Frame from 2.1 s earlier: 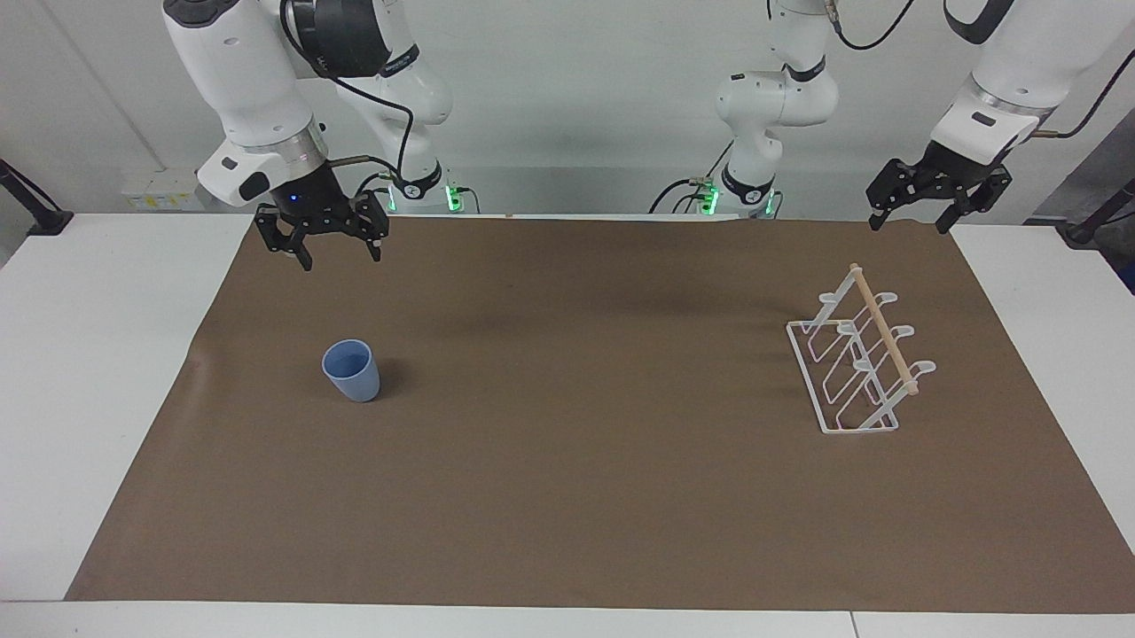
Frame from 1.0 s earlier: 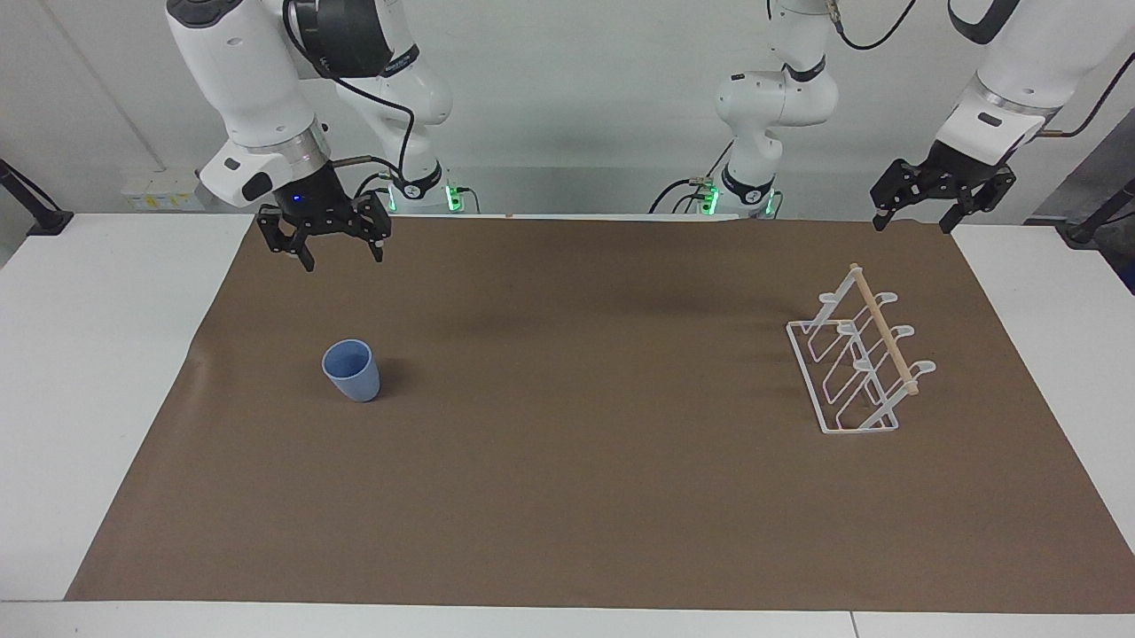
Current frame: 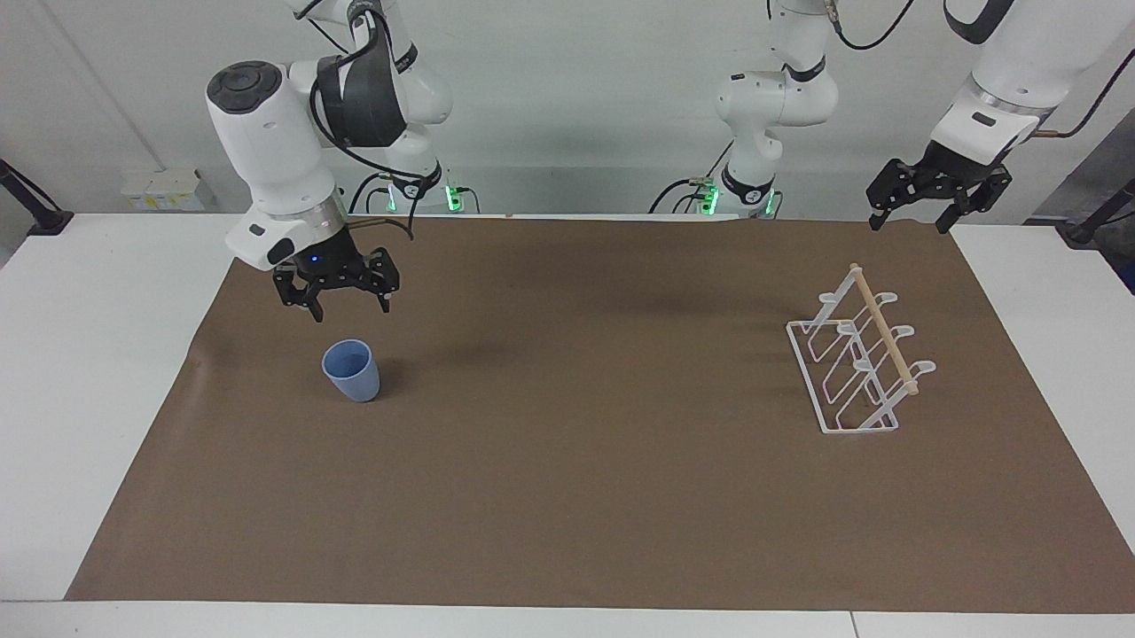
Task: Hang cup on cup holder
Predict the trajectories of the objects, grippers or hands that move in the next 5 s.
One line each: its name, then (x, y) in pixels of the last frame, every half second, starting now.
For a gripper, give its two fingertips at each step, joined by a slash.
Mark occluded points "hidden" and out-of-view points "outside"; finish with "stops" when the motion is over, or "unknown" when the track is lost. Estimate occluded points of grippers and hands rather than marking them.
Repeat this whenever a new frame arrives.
blue plastic cup: (351, 370) (351, 370) (351, 370) (351, 370) (351, 370) (351, 370) (350, 372) (349, 372) (348, 373) (338, 373) (331, 356)
robot's left gripper: (878, 224)/(941, 226) (878, 224)/(940, 226) (877, 224)/(940, 226) (874, 224)/(937, 227) (868, 224)/(931, 227) (868, 224)/(931, 227) (867, 224)/(930, 227) (865, 224)/(928, 227) (865, 224)/(928, 227) (864, 224)/(927, 228) (862, 232)/(928, 246)
robot's right gripper: (323, 317)/(385, 309) (337, 344)/(393, 336) (344, 359)/(395, 352) (345, 362)/(393, 356) (350, 364)/(395, 358) (362, 364)/(388, 361) (370, 364)/(374, 364) (369, 364)/(372, 364) (369, 364)/(372, 364) (358, 364)/(361, 364) (352, 346)/(355, 346)

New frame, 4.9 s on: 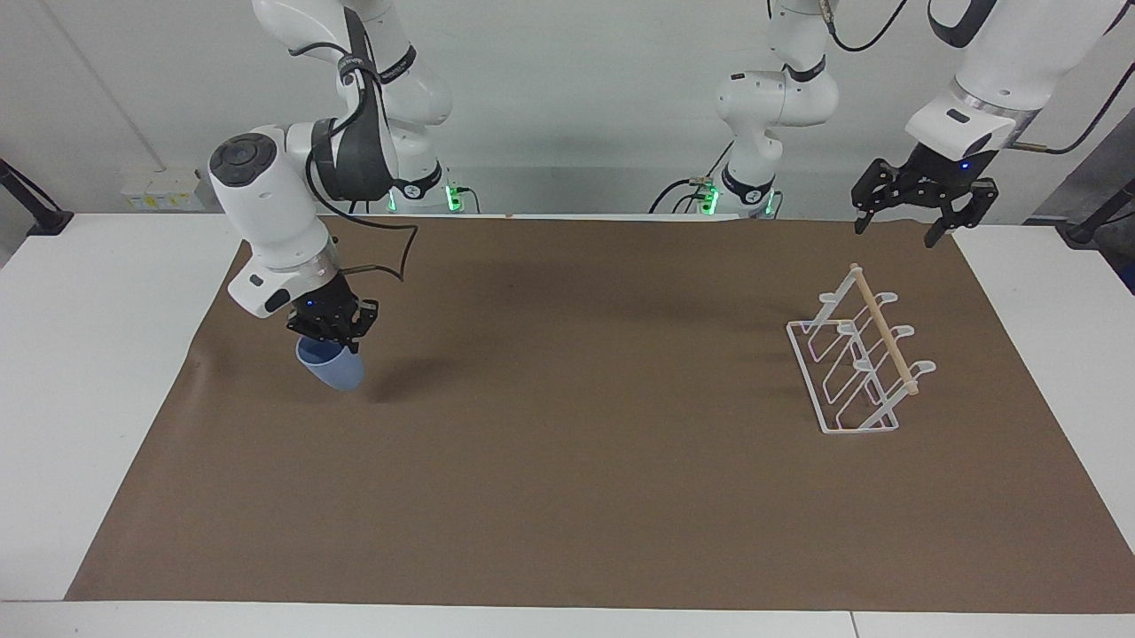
blue plastic cup: (330, 362) (337, 333) (350, 295) (366, 267) (416, 248) (494, 229) (563, 209) (611, 193) (629, 186) stops
robot's left gripper: (863, 228)/(928, 239) (849, 238)/(912, 261) (822, 244)/(882, 274) (787, 242)/(843, 275) (782, 240)/(837, 274) (777, 237)/(829, 273) (755, 226)/(799, 270) (699, 206)/(733, 252) (679, 189)/(700, 236) (684, 155)/(700, 200) (659, 165)/(675, 207)
robot's right gripper: (351, 351)/(354, 351) (360, 319)/(363, 318) (374, 279)/(378, 278) (391, 251)/(395, 250) (442, 228)/(446, 227) (519, 208)/(522, 207) (577, 190)/(581, 190) (627, 179)/(629, 179) (637, 174)/(639, 174) stops

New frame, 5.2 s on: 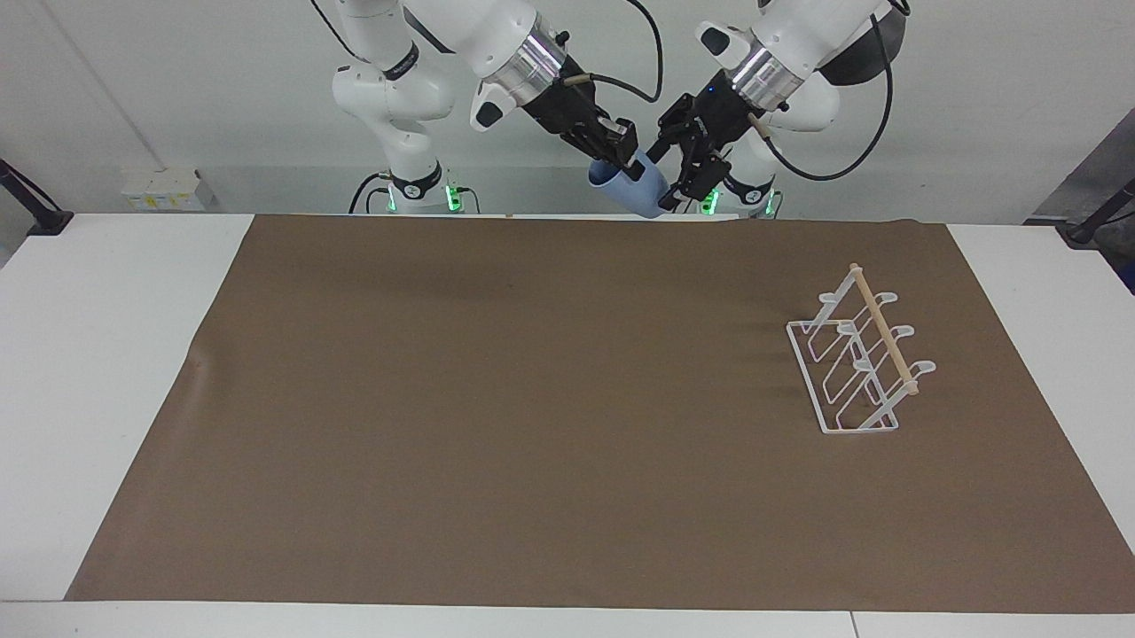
blue plastic cup: (631, 184) (631, 184) (631, 184) (629, 184) (627, 184) (626, 184) (648, 195) (726, 226) (807, 253) (856, 281) (878, 299)
robot's left gripper: (651, 164)/(666, 206) (632, 160)/(648, 202) (627, 160)/(644, 202) (625, 164)/(642, 203) (624, 169)/(639, 203) (616, 166)/(630, 200) (641, 182)/(658, 215) (725, 220)/(752, 251) (803, 237)/(833, 264) (847, 265)/(873, 293) (865, 288)/(885, 320)
robot's right gripper: (637, 174)/(639, 175) (636, 175)/(639, 175) (636, 175)/(639, 176) (636, 175)/(639, 176) (635, 176)/(637, 176) (627, 174)/(646, 177) (619, 171)/(650, 176) (619, 171)/(650, 176) (600, 189)/(638, 185) (557, 221)/(602, 214) (501, 245)/(549, 238)

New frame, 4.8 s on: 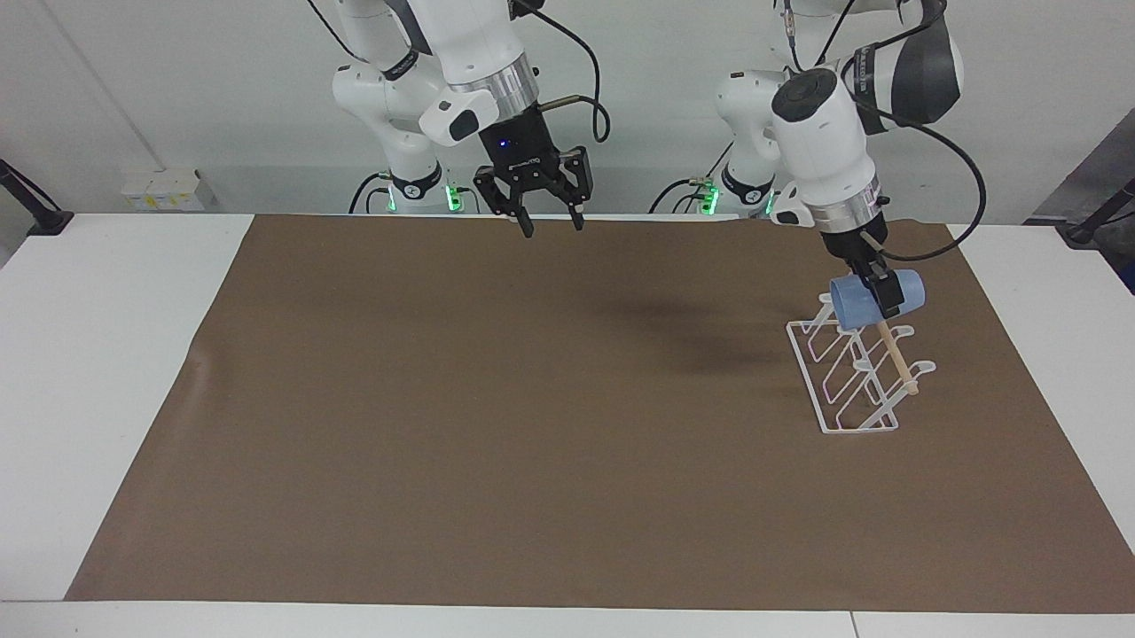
blue plastic cup: (878, 298) (878, 301) (889, 304) (906, 311) (921, 326) (921, 335) (888, 354) (848, 383) stops
robot's left gripper: (869, 282)/(892, 313) (869, 286)/(889, 318) (879, 287)/(900, 320) (903, 294)/(922, 326) (917, 310)/(934, 343) (916, 317)/(931, 349) (909, 314)/(924, 348) (907, 309)/(925, 348) (900, 285)/(932, 320) (874, 259)/(927, 285) (853, 230)/(921, 245)
robot's right gripper: (531, 234)/(577, 227) (475, 254)/(524, 246) (425, 269)/(474, 257) (380, 272)/(427, 260) (352, 274)/(400, 263) (330, 284)/(380, 274) (306, 292)/(364, 283) (296, 298)/(356, 290) (295, 296)/(360, 290) (312, 284)/(376, 279) (313, 280)/(377, 275)

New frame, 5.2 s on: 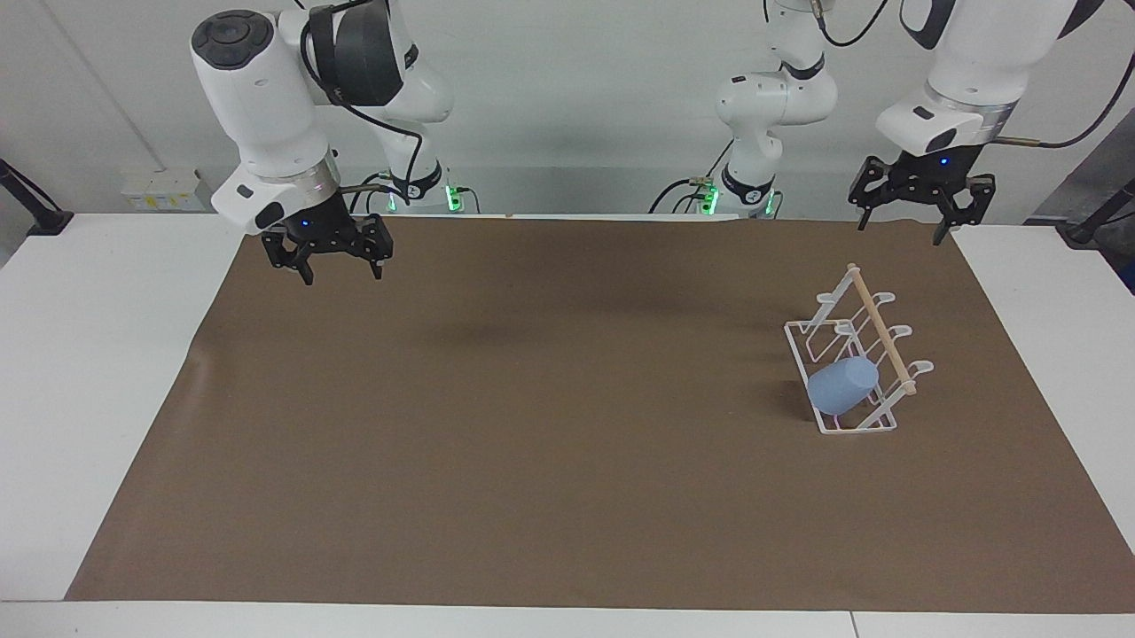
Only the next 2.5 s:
robot's left gripper: (865, 226)/(934, 238) (877, 218)/(947, 230) (894, 216)/(963, 226) (903, 218)/(972, 229) (911, 219)/(982, 231) (904, 217)/(971, 224)

